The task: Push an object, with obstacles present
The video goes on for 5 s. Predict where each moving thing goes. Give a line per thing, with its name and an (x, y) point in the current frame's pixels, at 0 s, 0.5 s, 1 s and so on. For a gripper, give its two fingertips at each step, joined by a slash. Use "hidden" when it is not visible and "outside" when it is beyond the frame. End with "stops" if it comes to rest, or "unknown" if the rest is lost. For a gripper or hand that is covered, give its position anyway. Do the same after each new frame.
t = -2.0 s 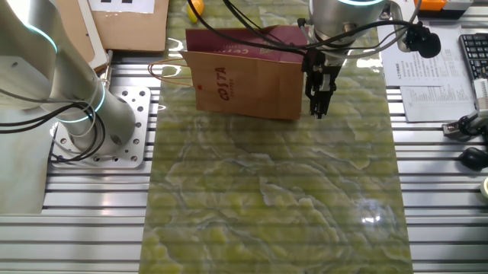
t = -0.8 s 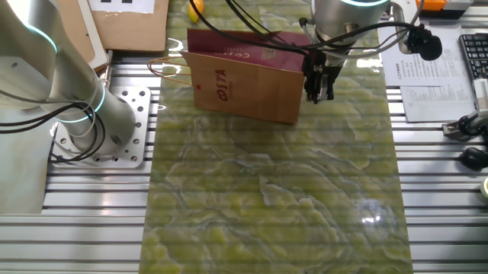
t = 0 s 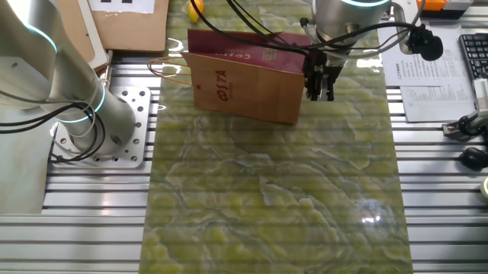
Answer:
gripper: (310, 95)/(310, 95) (310, 95)/(310, 95) (310, 95)/(310, 95) (310, 95)/(310, 95) (310, 95)/(310, 95) (310, 95)/(310, 95) (311, 92)/(311, 92) (311, 91)/(311, 91) (320, 98)/(320, 98) (340, 89)/(340, 89) (348, 72)/(348, 72)

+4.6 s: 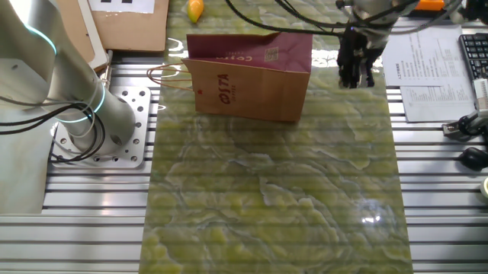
gripper: (343, 85)/(343, 85) (350, 67)/(350, 67) (358, 45)/(358, 45) (356, 40)/(356, 40) (355, 41)/(355, 41) (356, 41)/(356, 41) (354, 35)/(354, 35) (336, 15)/(336, 15) (321, 14)/(321, 14) (319, 16)/(319, 16) (299, 16)/(299, 16)

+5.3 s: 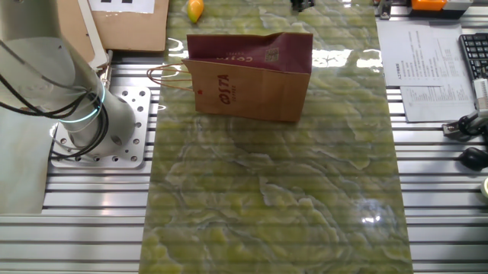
gripper: (292, 17)/(292, 17) (279, 22)/(279, 22) (279, 23)/(279, 23) (277, 23)/(277, 23) (266, 31)/(266, 31) (260, 35)/(260, 35) (260, 37)/(260, 37) (260, 39)/(260, 39) (261, 39)/(261, 39) (260, 36)/(260, 36) (262, 41)/(262, 41)

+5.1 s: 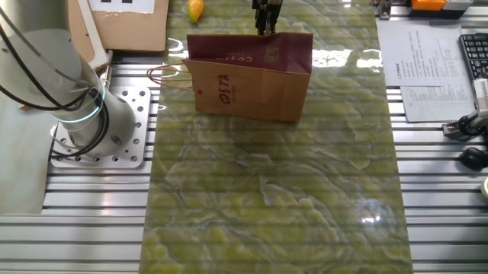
gripper: (261, 42)/(261, 42) (266, 41)/(266, 41) (267, 42)/(267, 42) (272, 42)/(272, 42) (277, 41)/(277, 41) (283, 39)/(283, 39) (277, 39)/(277, 39) (275, 43)/(275, 43) (274, 43)/(274, 43) (275, 44)/(275, 44) (264, 114)/(264, 114)

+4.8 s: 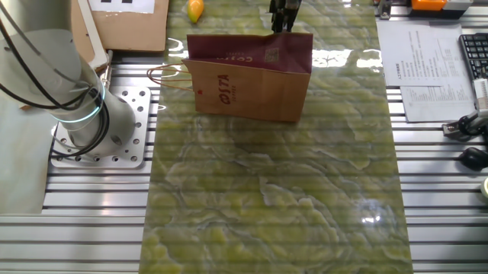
gripper: (277, 43)/(277, 43) (281, 42)/(281, 42) (284, 42)/(284, 42) (288, 42)/(288, 42) (290, 42)/(290, 42) (292, 42)/(292, 42) stops

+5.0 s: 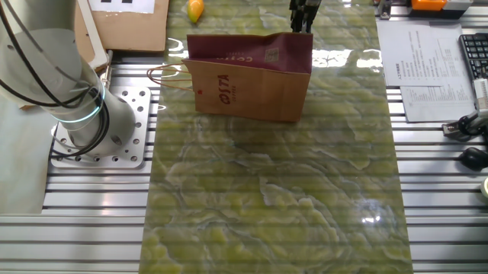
small pinkish-tan object: hidden hidden (313, 38) (314, 38) (315, 37) (315, 36) (315, 36) (315, 36) (317, 41) (319, 45) (320, 49)
gripper: (295, 42)/(295, 42) (298, 43)/(298, 43) (305, 43)/(305, 43) (308, 42)/(308, 42) (308, 34)/(308, 34) (311, 29)/(311, 29) (312, 30)/(312, 30) (312, 31)/(312, 31) (315, 37)/(315, 37) (316, 42)/(316, 42) (316, 45)/(316, 45)

